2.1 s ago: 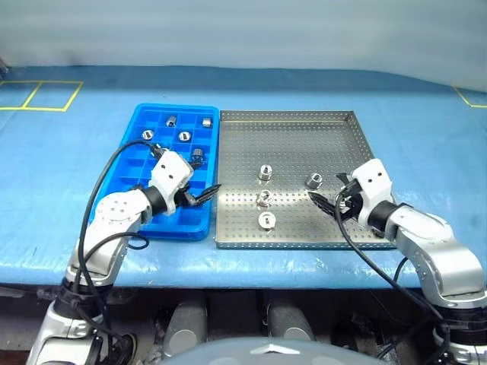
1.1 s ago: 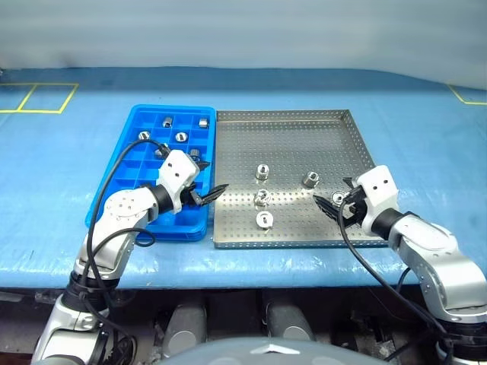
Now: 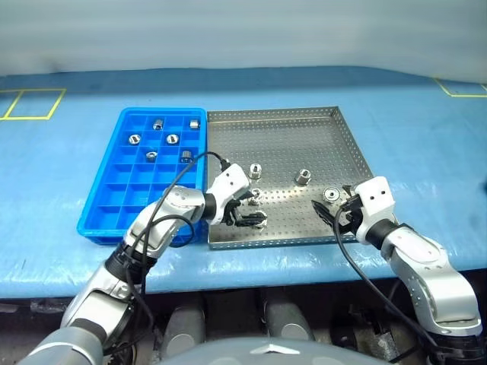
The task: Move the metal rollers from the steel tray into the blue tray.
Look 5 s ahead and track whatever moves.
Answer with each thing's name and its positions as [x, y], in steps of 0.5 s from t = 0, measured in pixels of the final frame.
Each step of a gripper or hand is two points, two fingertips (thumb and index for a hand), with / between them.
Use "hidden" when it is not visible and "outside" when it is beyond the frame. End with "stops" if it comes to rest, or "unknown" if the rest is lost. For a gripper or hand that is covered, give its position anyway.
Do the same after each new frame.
metal roller: [259, 220] [256, 219] [218, 197] [144, 156] [131, 171] [140, 168] [131, 174] [114, 182] [110, 183] hidden [147, 166]
metal roller: [256, 197] [252, 196] [254, 197] [263, 198] [270, 198] [268, 198] [261, 197] [247, 195] [228, 187] [159, 170] [124, 205]
metal roller: [256, 171] [251, 171] [253, 171] [263, 172] [271, 173] [269, 173] [270, 173] hidden hidden [258, 172] [276, 174]
metal roller: [303, 177] [299, 176] [301, 176] [310, 179] hidden [318, 182] [309, 179] [294, 174] [294, 174] [306, 179] [325, 184]
metal roller with round hole: [331, 195] [326, 193] [325, 192] hidden hidden hidden hidden [322, 190] [320, 189] hidden [353, 206]
metal roller: hidden hidden hidden hidden hidden [389, 230] [390, 230] hidden hidden [378, 223] [397, 237]
left gripper: [267, 217]/[255, 195] [264, 227]/[254, 205] [229, 202]/[218, 189] [158, 158]/[144, 151] [141, 171]/[124, 167] [166, 156]/[146, 153] [240, 163]/[218, 154] [266, 191]/[251, 181] [241, 184]/[229, 177] [175, 167]/[155, 163] [137, 201]/[119, 197]
right gripper: [311, 201]/[342, 186] [312, 200]/[343, 186] [301, 199]/[332, 183] [283, 200]/[310, 181] [275, 202]/[300, 183] [276, 202]/[301, 184] [289, 202]/[319, 186] [308, 199]/[342, 188] [302, 196]/[334, 184] [258, 205]/[282, 180] [247, 203]/[268, 177]
human hand: outside outside outside outside outside outside outside [461, 273]/[469, 263] [456, 255]/[464, 245] [437, 249]/[438, 239] [452, 268]/[450, 258]

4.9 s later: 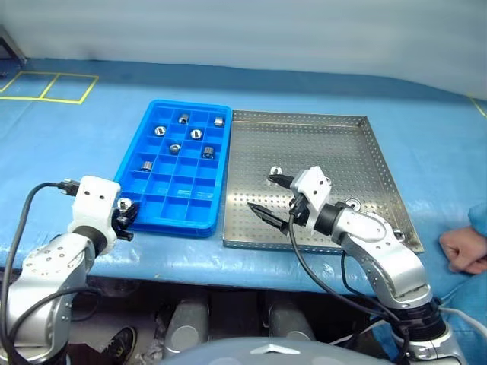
metal roller: [146, 166] [150, 165] hidden [123, 176] [118, 179] [117, 180] [113, 181] [107, 185] [113, 182] hidden hidden
metal roller: [125, 206] [123, 201] hidden [110, 217] [106, 219] [105, 220] [102, 222] [96, 226] hidden hidden hidden
metal roller: [275, 173] [279, 174] [275, 174] [258, 171] [259, 179] [270, 199] [270, 199] [262, 197] [215, 185] [153, 184] [159, 186]
metal roller: [324, 184] [326, 185] hidden [301, 176] [297, 175] [296, 174] [292, 174] [286, 172] [292, 174] [315, 179] [320, 181]
metal roller with round hole: [352, 206] [355, 208] [356, 208] hidden hidden hidden [321, 190] [316, 188] hidden [344, 202] [348, 203]
metal roller: [396, 236] [399, 239] [397, 237] [378, 222] [370, 216] [369, 215] [366, 213] [360, 208] [366, 213] [388, 230] [393, 232]
left gripper: [138, 204]/[120, 199] [135, 188]/[116, 186] [197, 158]/[173, 151] [252, 170]/[237, 157] [265, 180]/[250, 163] [274, 195]/[253, 173] [283, 207]/[266, 186] [278, 202]/[267, 188] [232, 185]/[218, 176] [166, 180]/[151, 176] [170, 177]/[151, 173]
right gripper: [247, 203]/[268, 177] [248, 202]/[269, 175] [264, 201]/[289, 177] [274, 208]/[301, 185] [277, 208]/[305, 186] [277, 208]/[304, 185] [284, 210]/[313, 193] [285, 213]/[315, 195] [270, 211]/[296, 190] [254, 205]/[278, 182] [256, 205]/[279, 182]
human hand: [451, 268]/[449, 257] [454, 271]/[452, 261] [420, 224]/[415, 213] [282, 178]/[279, 170] [281, 162]/[278, 156] [340, 154]/[338, 150] [424, 214]/[419, 207] [434, 225]/[429, 216] [440, 231]/[435, 223] [464, 256]/[460, 248] [470, 265]/[465, 256]

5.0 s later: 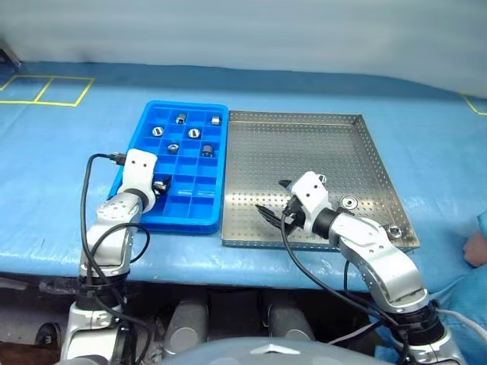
metal roller: hidden [139, 170] [137, 171] [136, 171] [140, 170] [139, 170] hidden hidden [157, 163] [148, 167] [129, 175]
metal roller: hidden [127, 208] [126, 208] [126, 209] [129, 207] [128, 208] hidden hidden hidden [136, 203] [119, 214]
metal roller: [159, 186] [151, 192] [151, 192] [150, 192] [153, 191] [152, 192] hidden hidden [170, 184] [161, 188] [145, 195]
metal roller: [320, 181] [312, 179] [311, 180] [298, 172] [312, 179] [309, 180] [225, 152] [212, 157] [199, 163] hidden [173, 170]
metal roller with round hole: [348, 203] hidden hidden hidden hidden hidden [342, 202] [350, 207] [359, 213] hidden [333, 196]
metal roller: [393, 232] hidden [384, 227] [383, 226] [387, 227] [385, 227] [383, 230] [392, 237] [401, 245] hidden [375, 222]
left gripper: [170, 177]/[151, 173] [263, 198]/[246, 176] [264, 206]/[247, 183] [244, 192]/[225, 173] [240, 196]/[221, 178] [240, 194]/[221, 176] [185, 170]/[161, 155] [175, 173]/[151, 162] [166, 176]/[141, 169] [252, 178]/[230, 161] [264, 188]/[245, 170]
right gripper: [256, 205]/[279, 182] [294, 179]/[314, 170] [300, 176]/[317, 169] [284, 162]/[301, 157] [299, 172]/[315, 163] [298, 176]/[310, 167] [212, 157]/[230, 145] [200, 158]/[215, 146] [187, 159]/[201, 146] [301, 176]/[317, 167] [358, 211]/[373, 200]
human hand: [470, 265]/[465, 256] [460, 252]/[454, 243] [460, 252]/[454, 243] [458, 251]/[453, 242] [462, 255]/[457, 246] [461, 255]/[456, 246] [462, 256]/[457, 247] [472, 270]/[467, 261] [482, 283]/[477, 275] [473, 270]/[468, 261] [454, 246]/[449, 236]

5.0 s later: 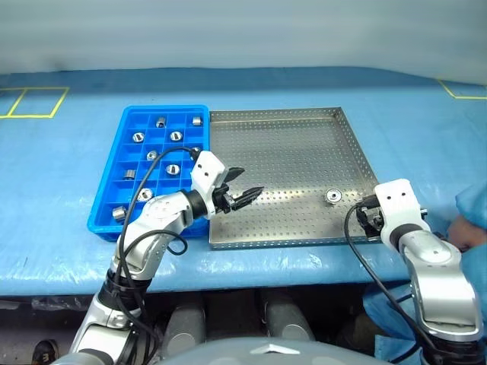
metal roller: [129, 175] [129, 175] [132, 174] [130, 174] [130, 174] [131, 174] [133, 173] [136, 171] [148, 166] stops
metal roller: [119, 214] [119, 214] [121, 213] [120, 213] [119, 213] [121, 212] [123, 211] [126, 209] [136, 203] [142, 200] hidden
metal roller: [145, 195] [145, 195] [146, 195] [145, 195] [145, 195] [146, 195] [148, 194] [150, 192] [160, 188] [189, 175] [247, 151]
metal roller: [173, 170] [173, 170] [174, 170] [174, 170] [173, 170] hidden hidden hidden [189, 165] stops
metal roller with round hole: [333, 196] [333, 196] [335, 198] [334, 197] [333, 197] [335, 198] [336, 199] [340, 201] [350, 207] stops
metal roller: [375, 222] [372, 224] [373, 224] [288, 189] [271, 197] [271, 197] [273, 197] [237, 186] [184, 189] [178, 205] [185, 209]
left gripper: [264, 188]/[245, 170] [263, 189]/[243, 170] [261, 189]/[241, 173] [259, 189]/[240, 173] [247, 186]/[228, 170] [240, 184]/[220, 169] [237, 183]/[216, 168] [207, 188]/[183, 175] [167, 193]/[141, 181] [176, 197]/[151, 183] [196, 192]/[174, 178]
right gripper: [358, 211]/[373, 200] [351, 220]/[367, 208] [355, 221]/[371, 210] [346, 216]/[362, 204] [330, 205]/[346, 189] [295, 197]/[315, 186] [271, 198]/[289, 187] [227, 190]/[245, 179] [174, 195]/[193, 181] [181, 206]/[200, 190] [221, 195]/[243, 179]
human hand: [454, 246]/[449, 236] [396, 186]/[390, 181] [371, 214]/[364, 211] [288, 187]/[288, 180] [355, 141]/[353, 138] [407, 179]/[404, 172] [432, 208]/[430, 200] [430, 202]/[429, 194] [326, 170]/[325, 164] [211, 155]/[205, 152] [249, 148]/[242, 146]

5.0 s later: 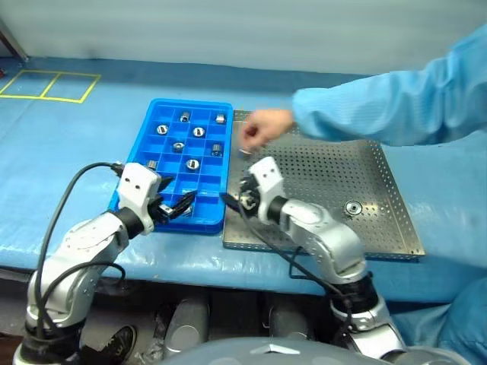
metal roller: [151, 165] [133, 173] [131, 174] hidden hidden [154, 164] hidden [116, 181] [92, 195] [91, 196] hidden
metal roller: hidden [122, 211] [120, 213] hidden hidden [142, 200] hidden [108, 221] [86, 238] [84, 240] hidden
metal roller: [247, 151] [298, 212] [295, 210] hidden hidden [315, 215] hidden [284, 206] [268, 204] [251, 170] [196, 177]
metal roller: [193, 164] [176, 168] [174, 169] [176, 168] [184, 166] [195, 163] [189, 165] [161, 173] [139, 182] [137, 183] [165, 173]
metal roller with round hole: [352, 208] [336, 198] [335, 199] [275, 183] [224, 176] [211, 183] [206, 187] [181, 192] [161, 199] [160, 200] [184, 192]
metal roller: [185, 209] hidden hidden hidden [178, 211] [187, 208] [182, 210] [158, 220] [140, 230] [139, 231] [162, 219]
left gripper: [196, 192]/[174, 178] [246, 195]/[226, 179] [245, 195]/[225, 179] [218, 189]/[197, 174] [185, 188]/[162, 174] [183, 192]/[159, 178] [227, 177]/[206, 161] [292, 198]/[275, 177] [284, 206]/[272, 195] [270, 170]/[257, 158] [210, 174]/[197, 168]
right gripper: [221, 195]/[243, 179] [312, 190]/[325, 178] [320, 195]/[334, 184] [259, 183]/[276, 173] [207, 180]/[224, 168] [202, 182]/[218, 168] [244, 170]/[265, 155] [301, 198]/[323, 194] [309, 195]/[335, 193] [284, 198]/[306, 194] [257, 193]/[278, 183]
human hand: [249, 148]/[242, 146] [338, 127]/[335, 123] [460, 219]/[457, 211] [462, 222]/[458, 213] [469, 231]/[464, 223] [479, 245]/[473, 238] outside outside outside outside outside

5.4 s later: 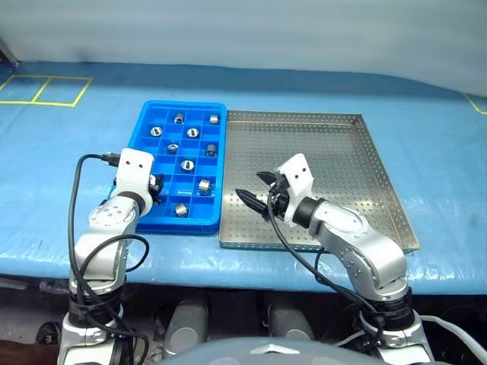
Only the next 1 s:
left gripper: [162, 177]/[148, 176] [198, 174]/[175, 162] [217, 181]/[190, 163]
right gripper: [235, 189]/[256, 174] [257, 185]/[280, 169] [272, 178]/[298, 163]

